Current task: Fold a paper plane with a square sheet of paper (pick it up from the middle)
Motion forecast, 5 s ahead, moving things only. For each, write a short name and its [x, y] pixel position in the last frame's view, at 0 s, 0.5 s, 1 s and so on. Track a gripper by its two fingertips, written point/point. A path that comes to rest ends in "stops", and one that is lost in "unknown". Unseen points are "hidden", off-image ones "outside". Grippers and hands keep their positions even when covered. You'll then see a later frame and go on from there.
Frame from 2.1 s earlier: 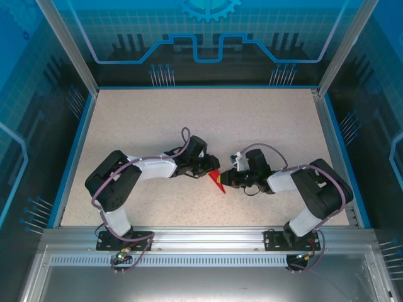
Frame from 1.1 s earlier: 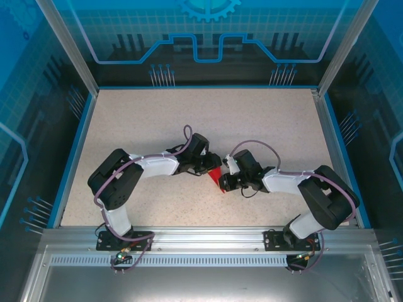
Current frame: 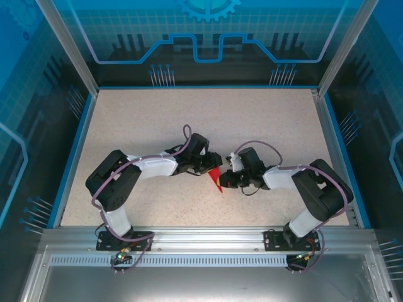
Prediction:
robot's right gripper: [218, 182]/[218, 182] [216, 185]/[216, 185] [217, 184]/[217, 184] [217, 184]/[217, 184] [217, 184]/[217, 184] [219, 183]/[220, 183] [220, 185]/[220, 185] [220, 187]/[220, 187] [221, 189]/[221, 190] [221, 191]/[222, 192] [224, 191]/[225, 191]

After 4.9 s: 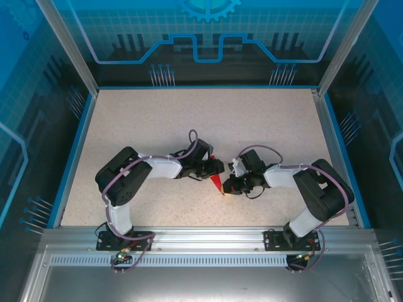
robot's right gripper: [223, 191]/[223, 191] [223, 185]/[224, 186] [222, 188]/[222, 188] [224, 189]/[224, 189] [223, 192]/[223, 192] [227, 192]/[227, 192] [226, 187]/[227, 188] [221, 182]/[221, 182] [222, 183]/[222, 183] [218, 183]/[218, 183] [221, 185]/[221, 185]

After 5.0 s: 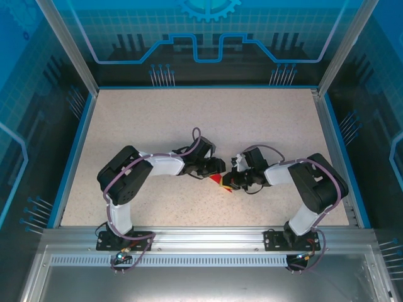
robot's left gripper: [216, 172]/[224, 170] [216, 166]/[223, 165] [215, 172]/[221, 170] [212, 169]/[218, 167] [203, 165]/[208, 163] [192, 162]/[198, 160] [192, 155]/[200, 153] [209, 170]/[216, 168] stops
robot's right gripper: [221, 185]/[221, 185] [222, 184]/[222, 184] [222, 185]/[222, 185] [222, 185]/[222, 185] [223, 185]/[223, 185] [223, 185]/[223, 185] [219, 185]/[219, 185] [219, 187]/[219, 187] [212, 181]/[212, 181] [214, 185]/[214, 185] [220, 188]/[220, 188]

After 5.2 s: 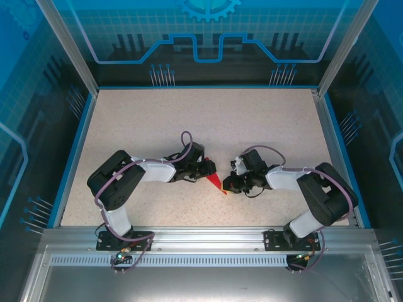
robot's left gripper: [208, 172]/[214, 170] [209, 172]/[214, 170] [209, 172]/[214, 170] [209, 172]/[215, 170] [209, 172]/[215, 170] [209, 171]/[215, 168] [202, 164]/[209, 161] [194, 159]/[201, 156] [187, 152]/[196, 148] [188, 160]/[198, 157] [185, 163]/[196, 159]
robot's right gripper: [222, 189]/[222, 189] [220, 190]/[220, 190] [225, 193]/[225, 193] [227, 192]/[227, 192] [219, 185]/[219, 185] [219, 185]/[219, 185] [219, 185]/[219, 185] [219, 185]/[219, 185] [221, 185]/[221, 185] [220, 169]/[222, 170] [224, 170]/[227, 171]

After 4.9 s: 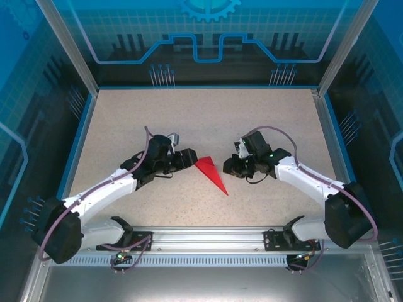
robot's left gripper: [185, 161]/[196, 157] [184, 173]/[197, 167] [190, 174]/[205, 165] [190, 176]/[207, 166] [195, 176]/[214, 166] [201, 174]/[216, 167] [197, 180]/[208, 175] [199, 180]/[202, 179] [199, 180]/[200, 180] [200, 179]/[201, 179] [195, 182]/[200, 179]
robot's right gripper: [223, 171]/[226, 172] [237, 182]/[241, 182] [245, 172]/[250, 174] [241, 172]/[246, 173] [238, 171]/[243, 173] [236, 172]/[242, 175] [234, 170]/[239, 173] [228, 170]/[233, 172] [215, 172]/[222, 173] [213, 177]/[220, 177] [210, 183]/[216, 182]

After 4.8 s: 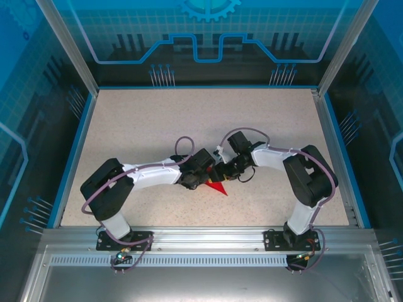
red folded paper plane: [208, 176] [208, 176] [210, 172] [212, 168] [221, 155] [225, 149] stops
robot's left gripper: [198, 181]/[202, 179] [193, 181]/[199, 178] [188, 180]/[194, 177] [178, 180]/[185, 175] [168, 177]/[177, 171] [166, 179]/[176, 173] [166, 179]/[176, 173] [154, 173]/[174, 164] [119, 156]/[142, 147] [119, 148]/[141, 143] [125, 147]/[146, 143]
robot's right gripper: [210, 181]/[216, 181] [210, 184]/[216, 183] [211, 184]/[215, 182] [217, 177]/[217, 177] [227, 153]/[227, 153] [225, 157]/[228, 157] [222, 153]/[231, 153] [258, 123]/[284, 125] [279, 150]/[302, 154] [265, 139]/[286, 138] [260, 144]/[280, 140]

